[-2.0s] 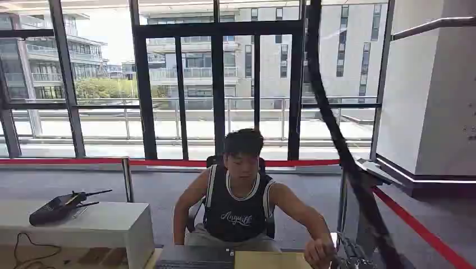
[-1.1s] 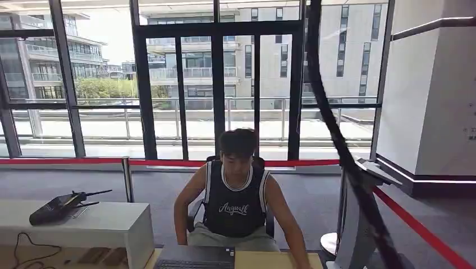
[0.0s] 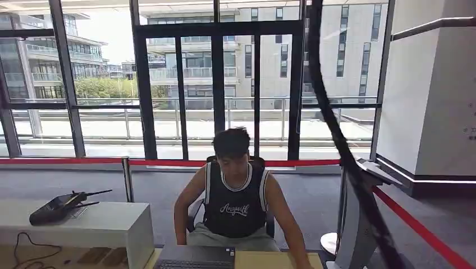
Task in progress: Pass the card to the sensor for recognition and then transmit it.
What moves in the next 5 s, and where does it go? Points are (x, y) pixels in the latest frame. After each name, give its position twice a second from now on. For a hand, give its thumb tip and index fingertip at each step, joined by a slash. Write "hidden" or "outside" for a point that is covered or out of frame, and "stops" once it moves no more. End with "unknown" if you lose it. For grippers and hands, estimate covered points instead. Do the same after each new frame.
black robot hand: outside outside outside outside outside (251, 266)/(282, 224) (252, 267)/(283, 229) (258, 266)/(283, 235) outside outside outside
human hand on the right: outside outside outside outside outside (274, 264)/(282, 262) (276, 264)/(284, 263) (280, 262)/(287, 261) (306, 268)/(317, 268) outside outside

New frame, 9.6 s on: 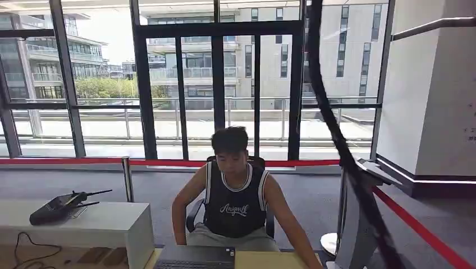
small tan card: hidden hidden hidden hidden hidden hidden hidden hidden (240, 230) (273, 262) hidden
black robot hand: outside outside outside (259, 242)/(290, 218) (262, 249)/(292, 209) (265, 255)/(294, 202) outside outside outside outside outside
human hand on the left: outside outside outside outside outside outside outside outside (233, 220)/(231, 226) (274, 258)/(269, 267) outside
human hand on the right: outside outside outside (281, 246)/(289, 244) (283, 256)/(293, 257) (285, 264)/(295, 267) outside outside (237, 222)/(234, 229) outside outside

